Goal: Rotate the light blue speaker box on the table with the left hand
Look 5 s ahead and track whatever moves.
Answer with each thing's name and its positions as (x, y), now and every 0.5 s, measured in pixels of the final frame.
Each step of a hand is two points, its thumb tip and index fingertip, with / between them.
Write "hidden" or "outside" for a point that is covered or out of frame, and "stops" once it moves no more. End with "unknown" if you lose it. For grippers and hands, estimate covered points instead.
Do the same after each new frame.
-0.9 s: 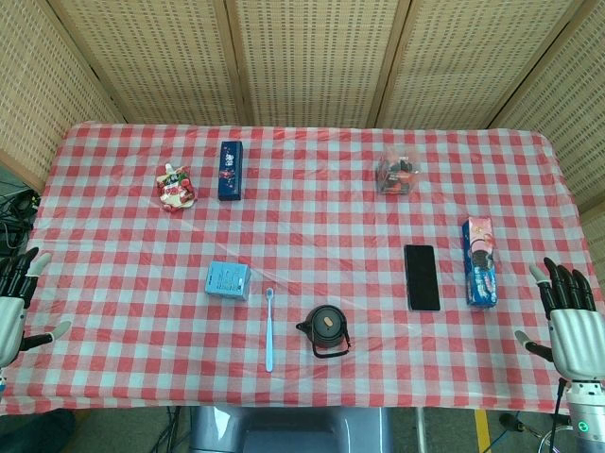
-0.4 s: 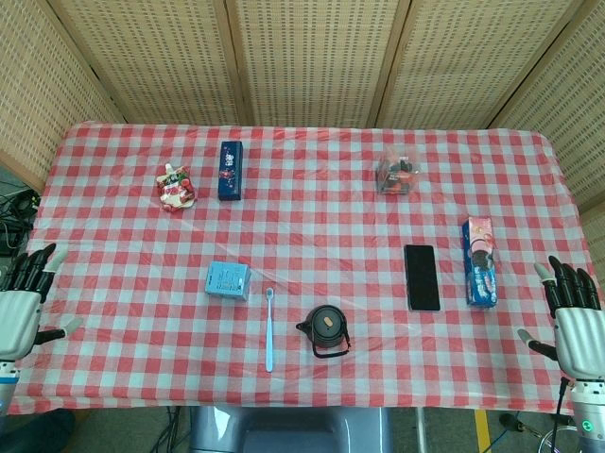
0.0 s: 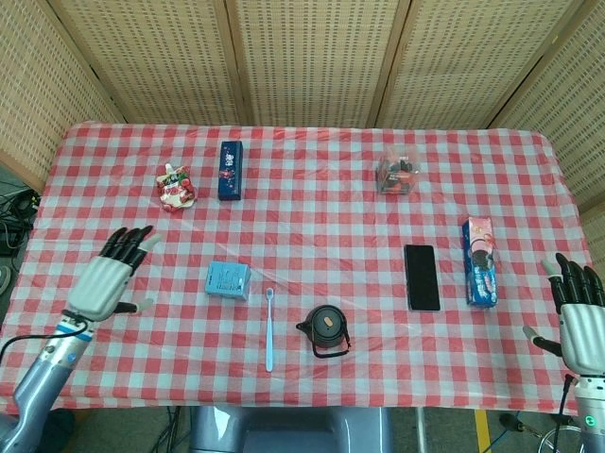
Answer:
light blue speaker box: (228, 281) (228, 281) (223, 278) (199, 285) (196, 302) (201, 291) (209, 277) (208, 279) (206, 278) (197, 284) (192, 304)
left robot hand: (151, 301)/(160, 236) (210, 296)/(230, 239) (217, 294)/(226, 261) (192, 298)/(199, 271) (191, 310)/(199, 284) (196, 289)/(216, 228) (179, 293)/(202, 234) (187, 293)/(208, 248) (191, 292)/(210, 255) (183, 298)/(202, 261) (178, 314)/(195, 280)

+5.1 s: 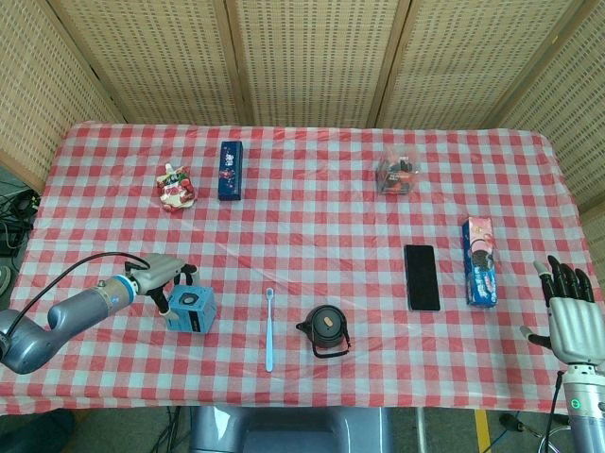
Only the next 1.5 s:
light blue speaker box: (191, 309) (192, 301) (196, 286) (196, 286)
left robot hand: (177, 318)/(194, 285) (180, 307)/(198, 264) (168, 281)/(184, 218) (147, 269)/(156, 199)

